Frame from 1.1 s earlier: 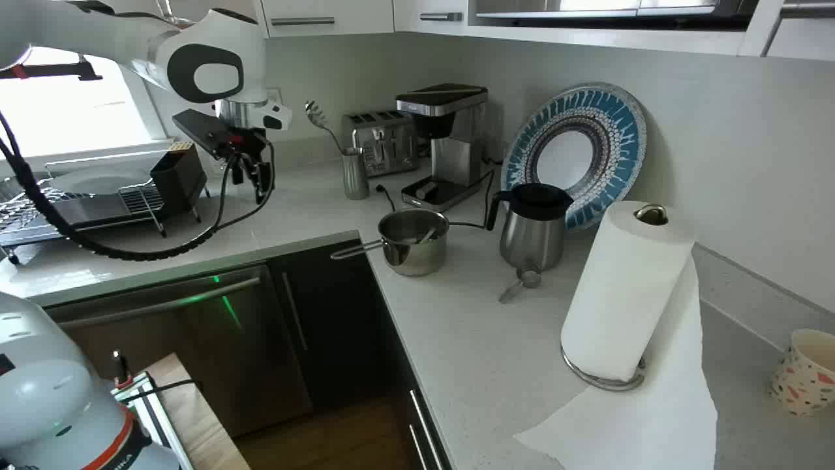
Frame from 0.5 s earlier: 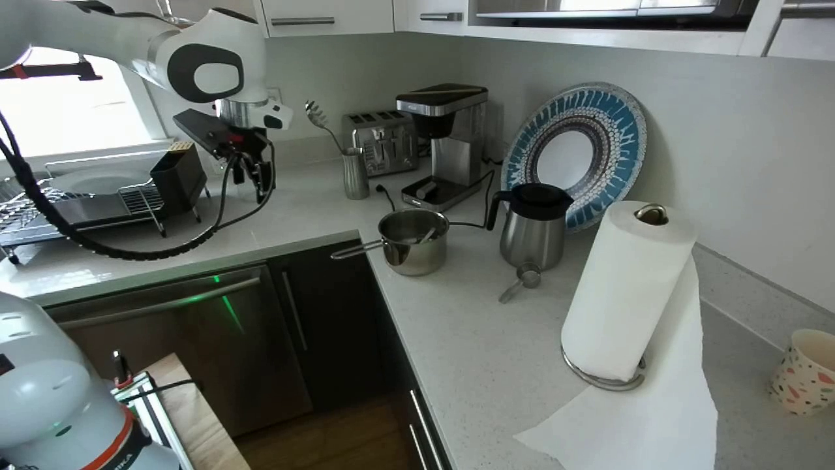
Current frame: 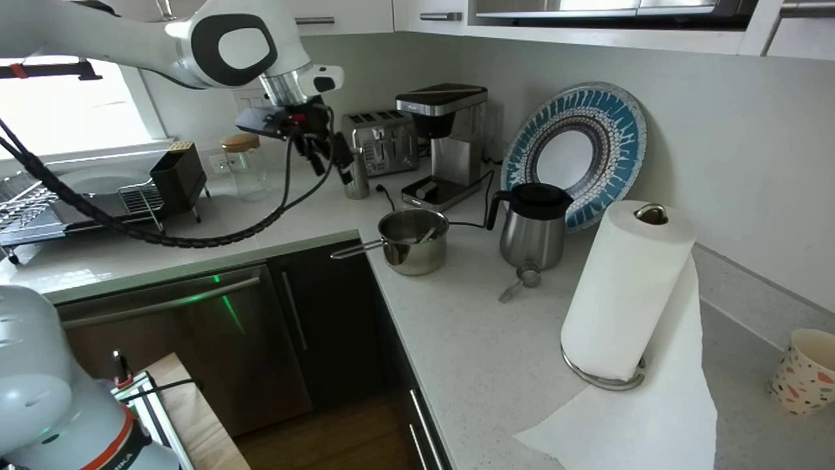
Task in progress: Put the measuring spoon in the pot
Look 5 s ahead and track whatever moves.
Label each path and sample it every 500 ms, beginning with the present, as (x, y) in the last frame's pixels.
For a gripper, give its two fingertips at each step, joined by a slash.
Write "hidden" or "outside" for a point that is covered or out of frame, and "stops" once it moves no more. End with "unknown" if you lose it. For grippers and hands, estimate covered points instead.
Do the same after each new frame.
gripper: (347, 183)/(322, 175) (429, 217)/(407, 201) (437, 237)/(417, 217) (498, 266)/(473, 238) (535, 310)/(513, 279) (536, 309)/(511, 282) (523, 293)/(494, 276) (526, 291)/(498, 275) (528, 298)/(506, 285) (524, 289)/(517, 285) (525, 276)/(518, 273)

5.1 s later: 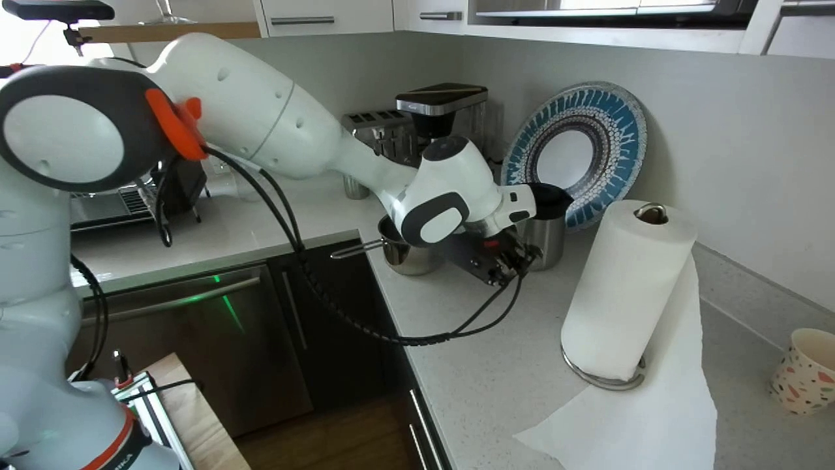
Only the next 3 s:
clear measuring spoon: (519, 265) (457, 236) (417, 216) (415, 226) (415, 238) stops
gripper: (523, 274)/(515, 271) (458, 249)/(450, 246) (427, 217)/(419, 215) (418, 223)/(411, 221) (417, 234)/(409, 232) (414, 242)/(405, 239) (428, 222)/(402, 215)

